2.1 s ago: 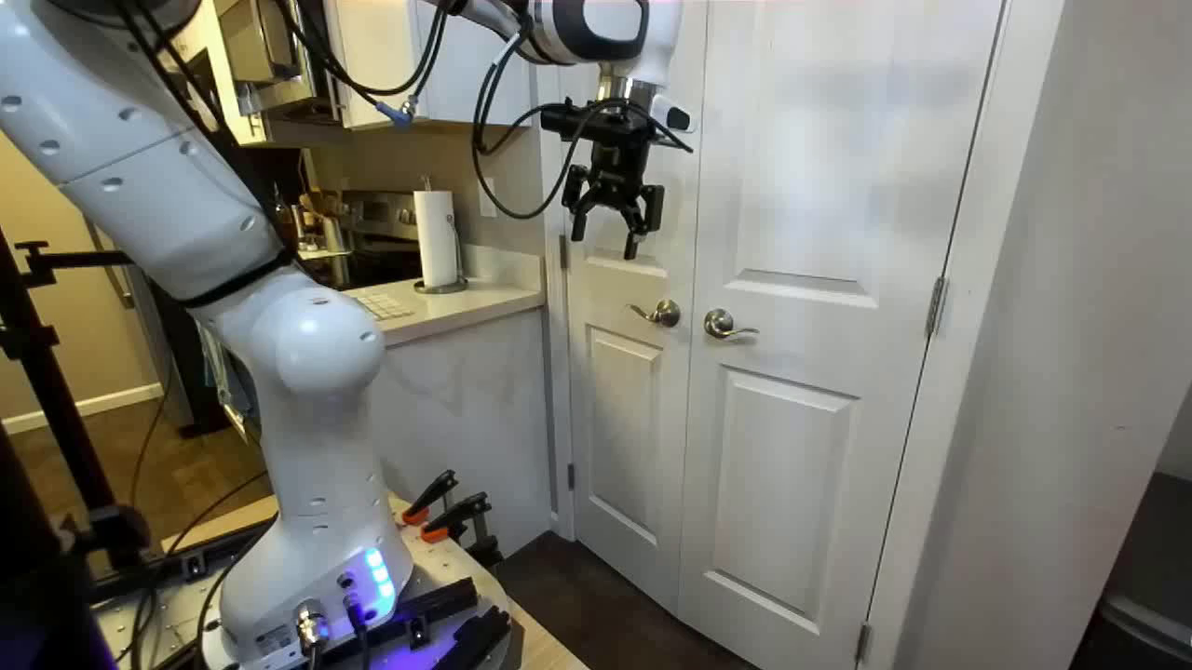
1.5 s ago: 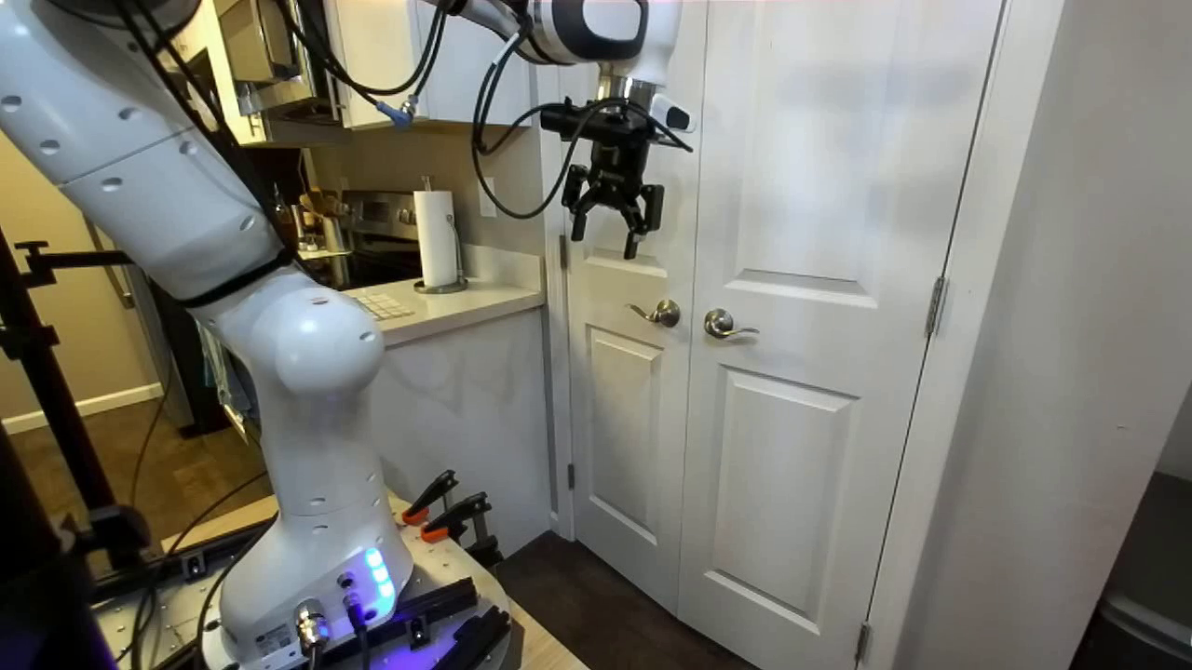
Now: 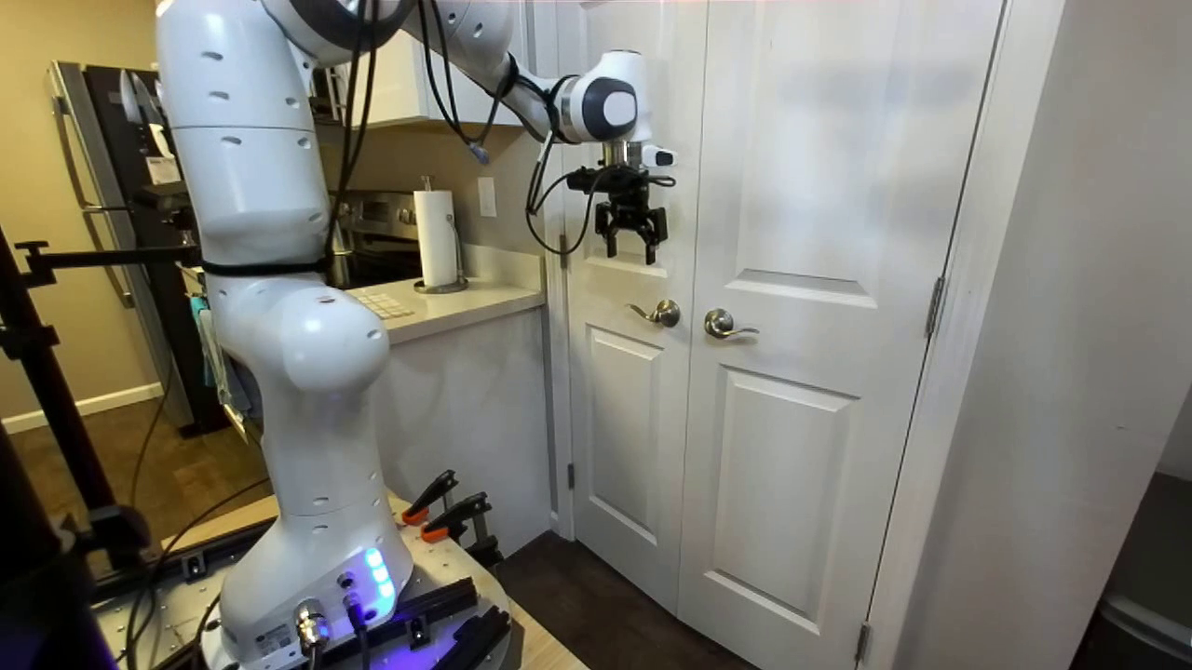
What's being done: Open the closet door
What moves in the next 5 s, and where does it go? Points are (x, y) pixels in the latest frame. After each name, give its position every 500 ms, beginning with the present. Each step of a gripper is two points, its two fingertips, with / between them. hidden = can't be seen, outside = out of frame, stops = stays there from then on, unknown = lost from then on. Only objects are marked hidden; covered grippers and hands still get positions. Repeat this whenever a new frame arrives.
gripper: (649, 264)/(614, 258) (649, 264)/(614, 258) (648, 262)/(613, 256) (639, 260)/(610, 253) (633, 265)/(614, 254) (628, 274)/(604, 264) (639, 281)/(608, 275) (649, 288)/(615, 288) (651, 288)/(616, 290) (651, 288)/(615, 290) (635, 293)/(600, 295)

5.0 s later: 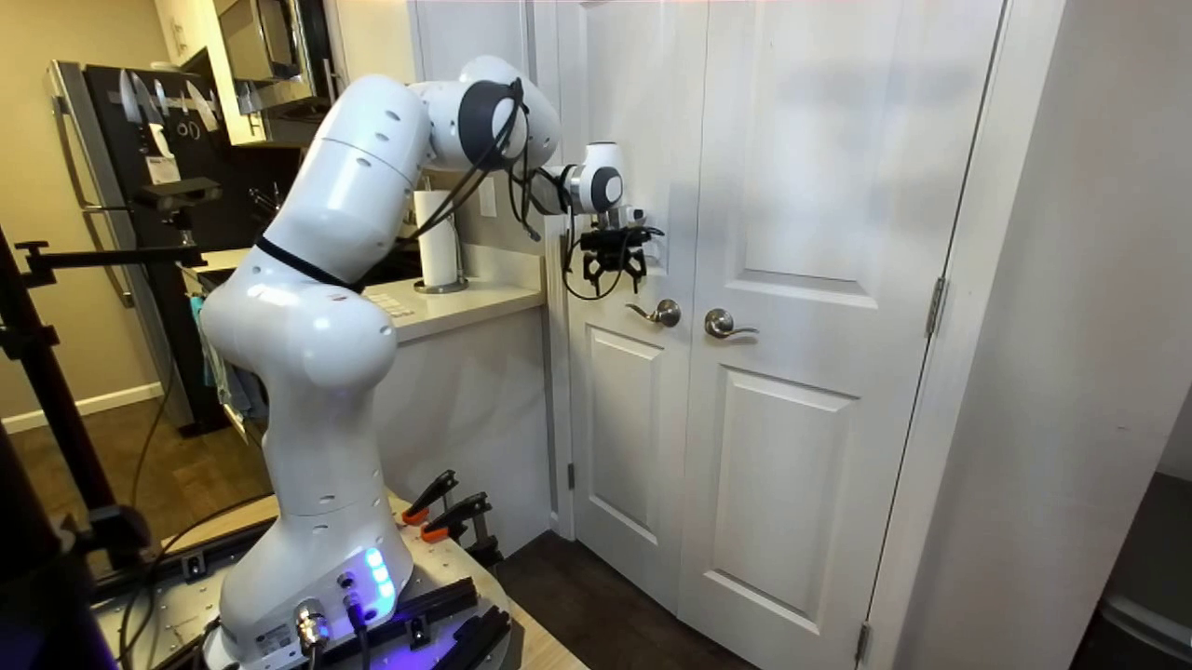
gripper: (635, 293)/(600, 295) (625, 302)/(592, 308) (637, 306)/(604, 316) (649, 315)/(615, 326) (642, 315)/(608, 322) (636, 316)/(602, 320) (619, 323)/(585, 324) (591, 324)/(557, 318) (535, 315)/(499, 307) (530, 315)/(494, 306) (543, 311)/(506, 299)

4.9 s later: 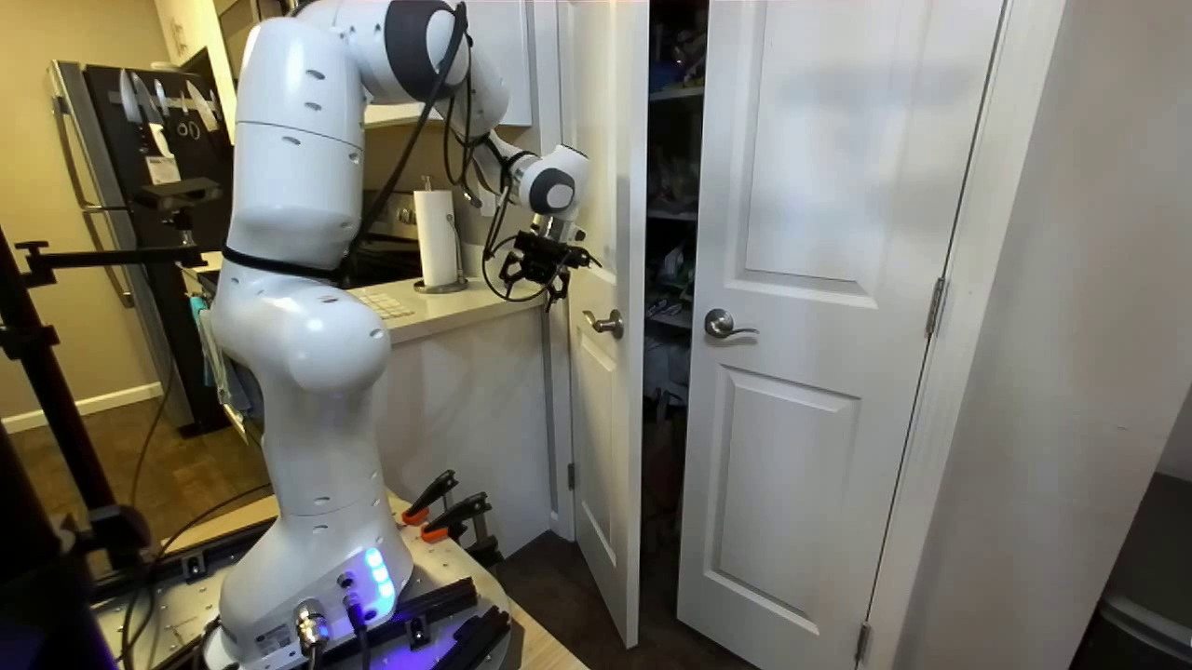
gripper: (545, 312)/(509, 300) (519, 311)/(482, 295) (528, 307)/(488, 289) (558, 318)/(517, 297) (599, 322)/(560, 303) (633, 321)/(595, 311) (672, 316)/(632, 315) (684, 302)/(648, 307) (688, 295)/(657, 301) (696, 295)/(672, 298) (712, 311)/(691, 306)

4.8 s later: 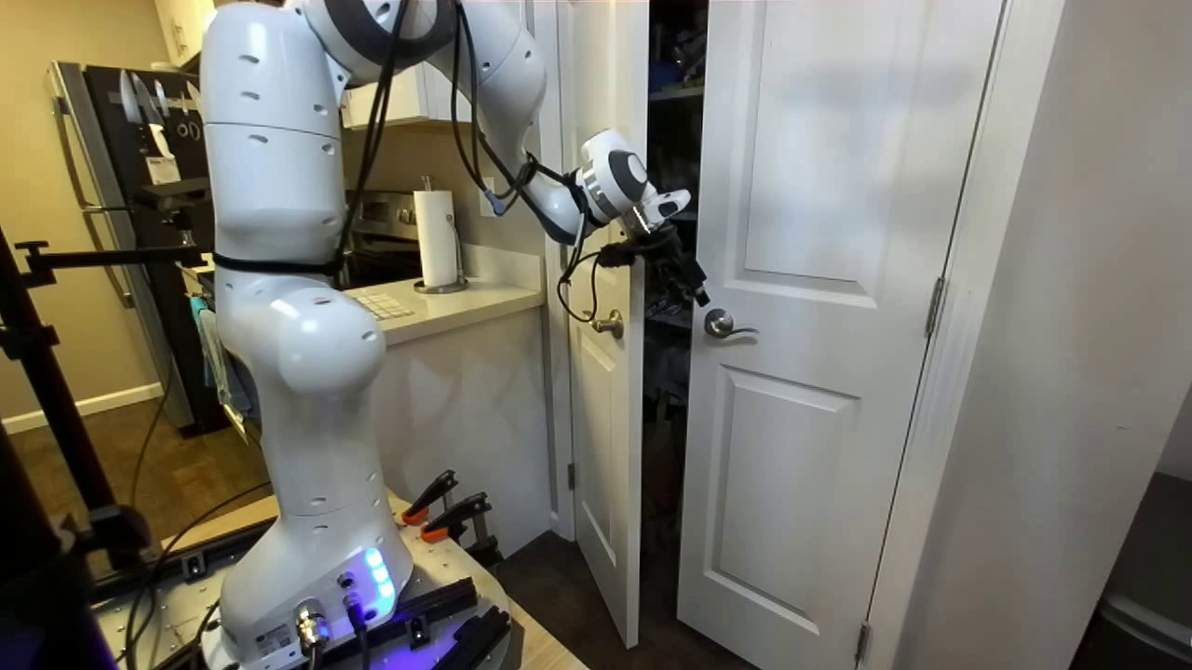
gripper: (704, 304)/(682, 303) (717, 319)/(697, 304) (698, 325)/(680, 300) (700, 327)/(682, 303) (700, 312)/(680, 290) (690, 316)/(670, 296) (692, 314)/(670, 298) (688, 316)/(666, 301) (677, 322)/(653, 309) (673, 323)/(648, 311) (661, 320)/(633, 309)

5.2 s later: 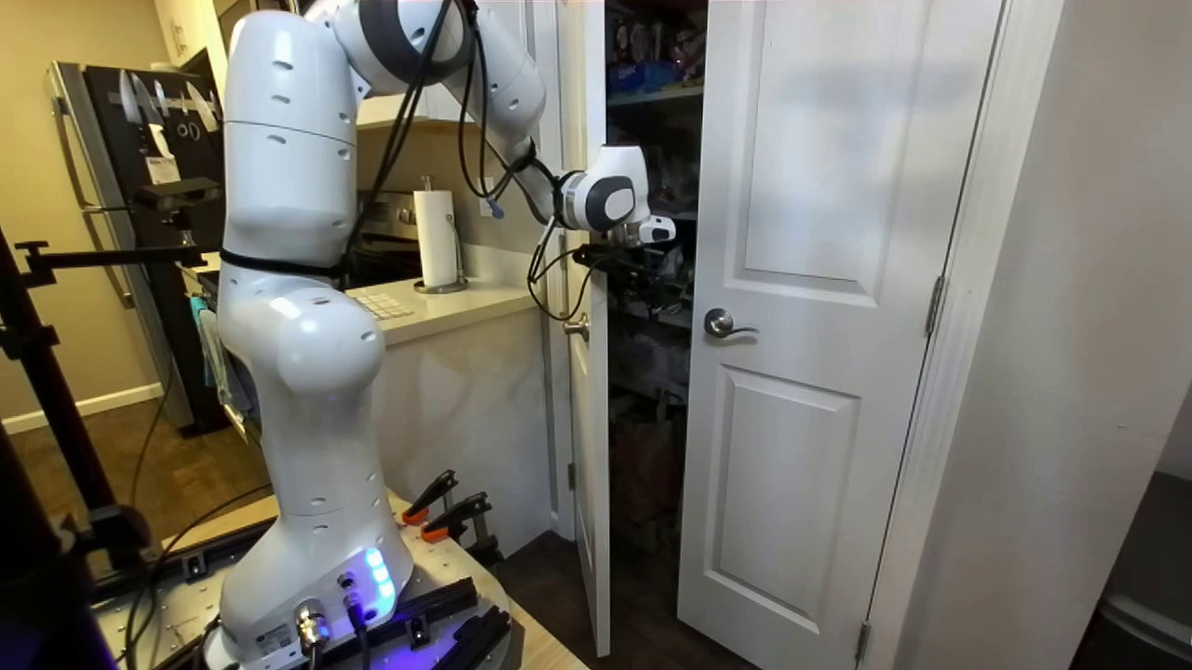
white paneled closet door: (589, 307) (585, 307) (585, 307) (585, 307) (584, 307) (582, 307) (575, 307) (568, 307) (558, 305) (552, 305) (546, 304)
gripper: (652, 323)/(623, 312) (644, 326)/(614, 316) (644, 327)/(614, 317) (646, 331)/(616, 321) (648, 336)/(617, 326) (643, 337)/(612, 327) (633, 335)/(601, 325) (612, 327)/(580, 318) (591, 308)/(556, 296) (582, 304)/(547, 288) (558, 301)/(523, 280)

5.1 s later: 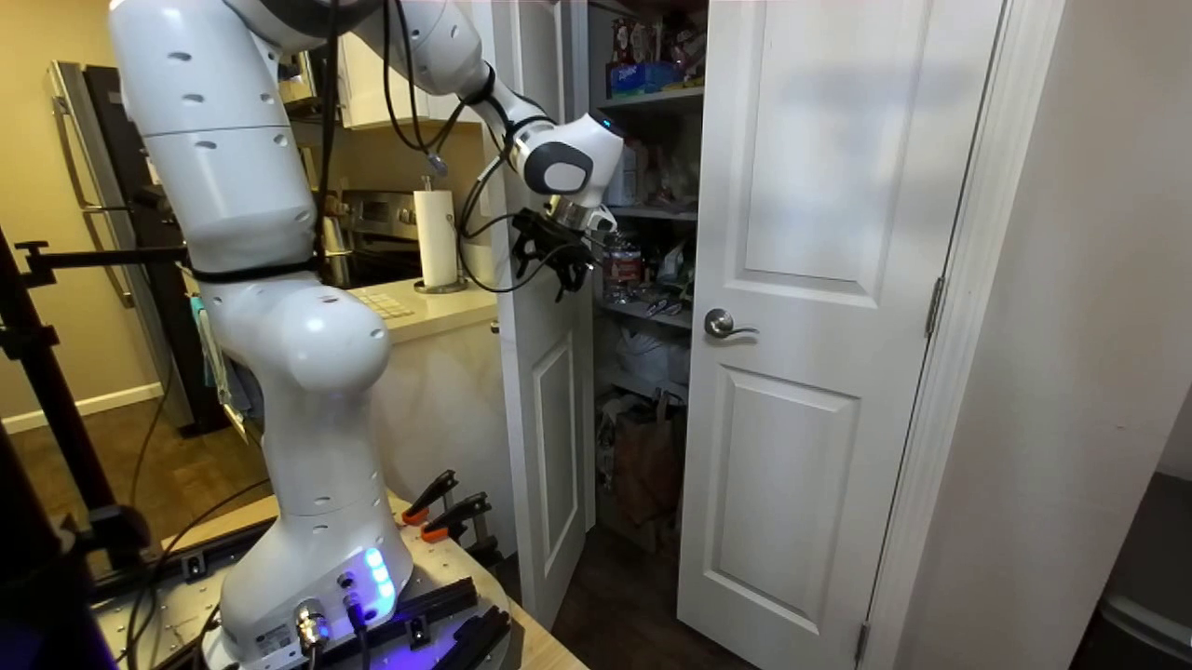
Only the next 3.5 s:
white paneled closet door: (546, 303) (534, 301) (525, 300) (520, 298) (514, 297) stops
gripper: (555, 301)/(521, 279) (532, 309)/(499, 284) (518, 321)/(487, 295) (509, 326)/(480, 300) (502, 325)/(475, 298) (503, 324)/(478, 296) (502, 321)/(482, 292) (518, 325)/(498, 296)

